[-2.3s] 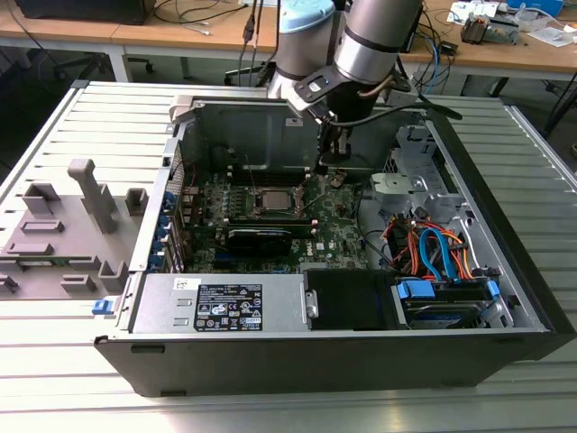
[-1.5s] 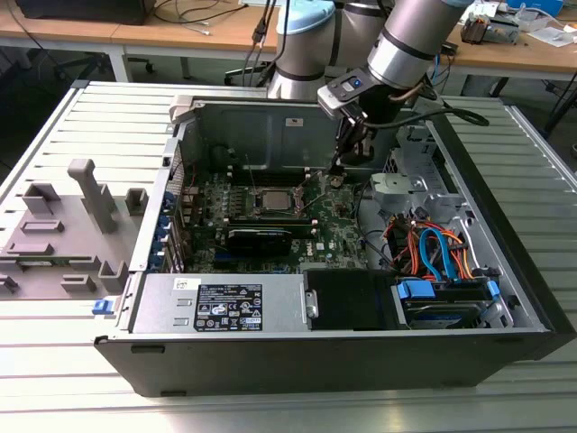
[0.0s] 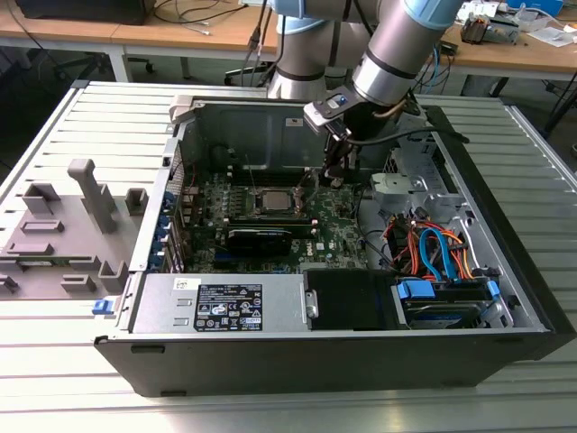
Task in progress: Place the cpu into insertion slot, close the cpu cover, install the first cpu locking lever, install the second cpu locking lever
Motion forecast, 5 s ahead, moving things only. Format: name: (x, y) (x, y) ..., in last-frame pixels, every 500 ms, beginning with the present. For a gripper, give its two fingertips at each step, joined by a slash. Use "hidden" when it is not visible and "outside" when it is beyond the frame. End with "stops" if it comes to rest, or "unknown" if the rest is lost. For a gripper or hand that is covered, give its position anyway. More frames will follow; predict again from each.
metal CPU socket cover: (308, 188) (300, 190) (292, 193) (284, 196) (278, 198) stops
gripper: (324, 184)/(324, 184) (311, 184)/(311, 184) (299, 185)/(299, 184) (286, 186)/(286, 186) (277, 190)/(277, 190) (272, 199)/(272, 198) (271, 202)/(271, 202) (271, 197)/(271, 196) (272, 194)/(272, 194) (283, 196)/(283, 196) (284, 196)/(284, 196)

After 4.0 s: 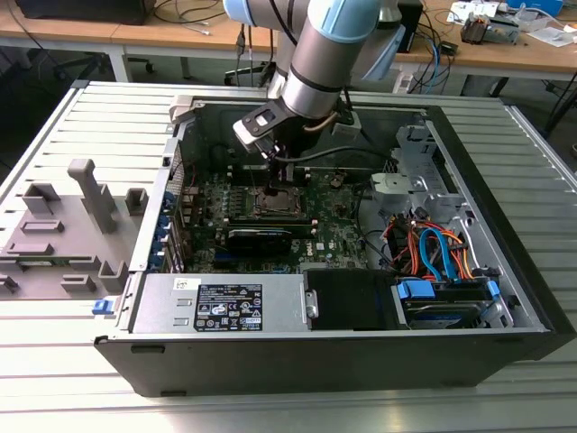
gripper: (272, 194)/(272, 194) (283, 196)/(283, 196) (284, 196)/(284, 196) (274, 197)/(274, 196) (268, 200)/(268, 199) (268, 201)/(268, 200) (268, 202)/(268, 202) (268, 201)/(268, 200) (273, 200)/(273, 200) (280, 194)/(280, 194) (280, 189)/(280, 188)

